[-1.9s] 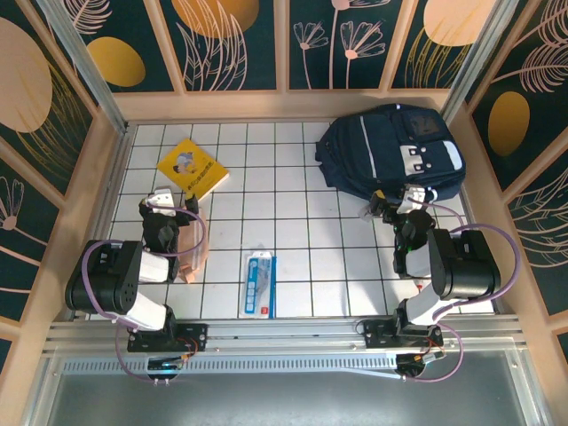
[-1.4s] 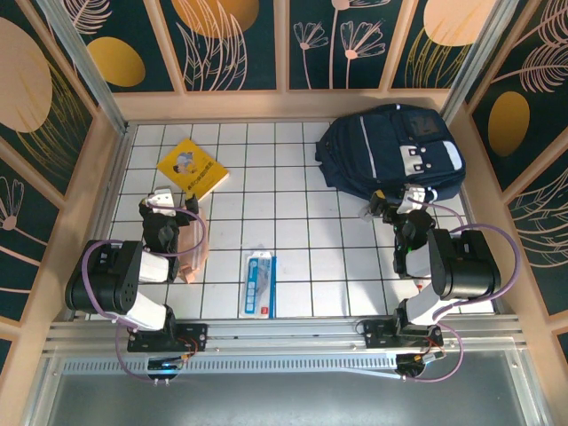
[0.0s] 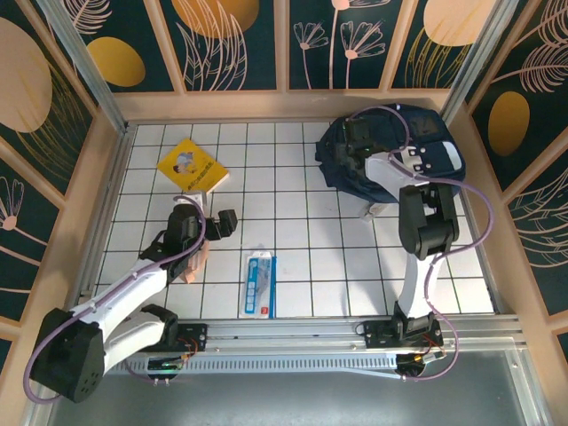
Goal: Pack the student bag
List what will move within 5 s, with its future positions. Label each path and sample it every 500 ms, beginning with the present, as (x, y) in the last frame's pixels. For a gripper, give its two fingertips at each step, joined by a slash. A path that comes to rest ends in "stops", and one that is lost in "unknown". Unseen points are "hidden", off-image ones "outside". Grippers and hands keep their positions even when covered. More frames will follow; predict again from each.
navy blue backpack: (390, 153) (390, 152) (385, 145) (358, 142) (297, 169) (264, 184) (264, 186) (264, 186) (265, 187) (267, 188) (271, 191)
robot's left gripper: (201, 216)/(229, 212) (201, 221)/(229, 216) (200, 219)/(229, 214) (196, 217)/(225, 211) (189, 220)/(219, 213) (176, 200)/(209, 193) (250, 198)/(281, 207) (278, 198)/(309, 206) (279, 208)/(279, 208) (269, 188)/(269, 188) (271, 198)/(271, 198)
robot's right gripper: (343, 153)/(365, 152) (354, 148)/(355, 148) (378, 117)/(378, 116) (350, 98)/(350, 98) (261, 173)/(261, 173) (265, 186)/(281, 167) (346, 176)/(364, 183) (343, 183)/(359, 191) (339, 188)/(352, 192) (312, 191)/(324, 185) (313, 182)/(324, 181)

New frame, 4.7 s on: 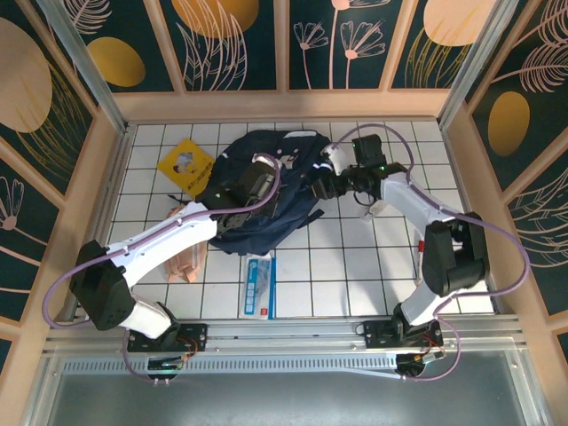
navy blue backpack: (268, 188) (273, 193) (280, 193) (284, 189) (285, 188) (285, 188) (282, 181) (279, 183) (279, 184) stops
robot's left gripper: (267, 190)/(268, 190) (274, 199)/(274, 199) (279, 193)/(279, 194) (290, 189)/(298, 189) (233, 202)/(260, 199) (229, 230)/(256, 222) (249, 223)/(249, 223) (251, 219)/(251, 219) (253, 220)/(253, 220) stops
robot's right gripper: (313, 188)/(324, 181) (320, 191)/(333, 192) (303, 228)/(317, 226) (319, 210)/(323, 211) (308, 208)/(318, 209) (280, 235)/(296, 236) (284, 223)/(300, 223) (280, 225)/(291, 221) (268, 236)/(277, 232) (267, 238)/(275, 234) (266, 242)/(270, 239)

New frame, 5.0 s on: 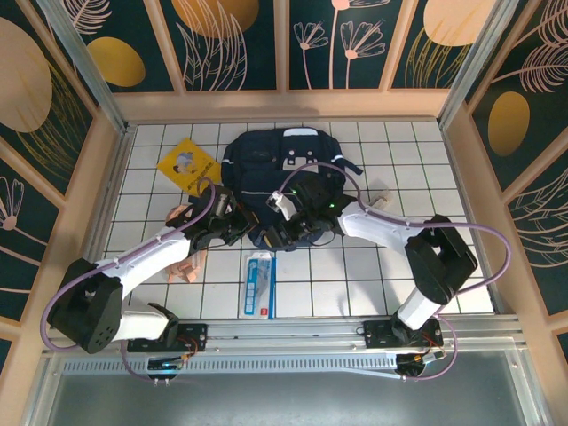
robot's left gripper: (255, 223)/(255, 222) (256, 221)/(256, 221) (257, 216)/(257, 216) (253, 216)/(253, 216) (235, 217)/(236, 217) (234, 213)/(248, 211) (261, 219)/(269, 235) (265, 226)/(268, 238) (271, 215)/(273, 228) (272, 215)/(274, 232) (272, 217)/(273, 227)
robot's right gripper: (266, 242)/(271, 239) (271, 233)/(273, 233) (285, 226)/(285, 226) (308, 219)/(308, 219) (329, 219)/(329, 219) (299, 230)/(309, 227) (323, 216)/(334, 218) (326, 214)/(338, 216) (327, 222)/(339, 225) stops

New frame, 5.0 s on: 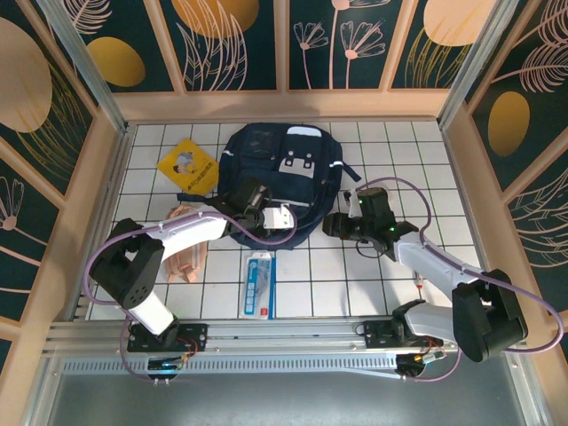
robot's left gripper: (272, 221)/(273, 223) (283, 205)/(283, 206) (291, 202)/(291, 203) (293, 202)/(293, 202) (292, 202)/(292, 202) (290, 203)/(290, 204) (289, 205)/(289, 205) (287, 205)/(287, 206) (286, 210)/(286, 210) (287, 210)/(287, 210) (288, 206)/(288, 206)
robot's right gripper: (324, 225)/(335, 226) (303, 237)/(313, 234) (302, 219)/(317, 220) (301, 209)/(315, 210) (304, 211)/(310, 212) (304, 214)/(311, 214) (306, 216)/(307, 216) (308, 221)/(308, 221) (327, 217)/(327, 217) (344, 200)/(344, 200) (344, 189)/(344, 189)

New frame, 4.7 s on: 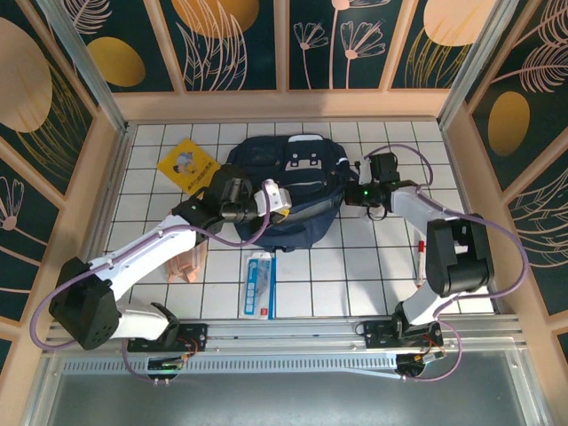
robot's left gripper: (287, 210)/(288, 210) (288, 203)/(289, 204) (290, 204)/(290, 204) (293, 210)/(293, 210) (293, 211)/(294, 212) (273, 200)/(284, 219) (258, 238)/(269, 237) (261, 244)/(268, 242) (268, 242)/(276, 241) (268, 243)/(272, 242) (259, 225)/(259, 225)
robot's right gripper: (347, 195)/(347, 195) (342, 188)/(346, 188) (367, 184)/(379, 188) (316, 211)/(325, 198) (297, 226)/(300, 207) (298, 209)/(298, 208) (299, 207)/(299, 207) (299, 208)/(299, 208) (297, 210)/(297, 210) (297, 212)/(297, 212) (308, 211)/(308, 210)

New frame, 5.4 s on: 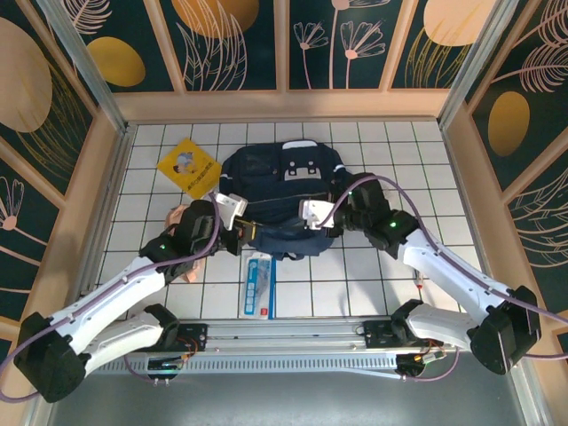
navy blue backpack: (284, 196) (286, 197) (289, 197) (292, 198) (292, 200) (293, 201) (294, 202) (298, 201) stops
robot's left gripper: (252, 227)/(253, 227) (270, 234)/(270, 234) (272, 234)/(272, 234) (272, 234)/(272, 235) (265, 229)/(265, 229) (238, 216)/(238, 216) (235, 209)/(236, 209) (232, 199)/(243, 205) (258, 202)/(265, 222) (272, 208)/(273, 213) (255, 183)/(270, 199)
robot's right gripper: (305, 216)/(306, 208) (294, 234)/(293, 218) (290, 239)/(289, 223) (288, 237)/(288, 228) (289, 226)/(289, 225) (302, 218)/(302, 218) (304, 207)/(304, 207) (304, 201)/(304, 201) (302, 199)/(302, 199) (299, 202)/(299, 202) (291, 222)/(299, 198)

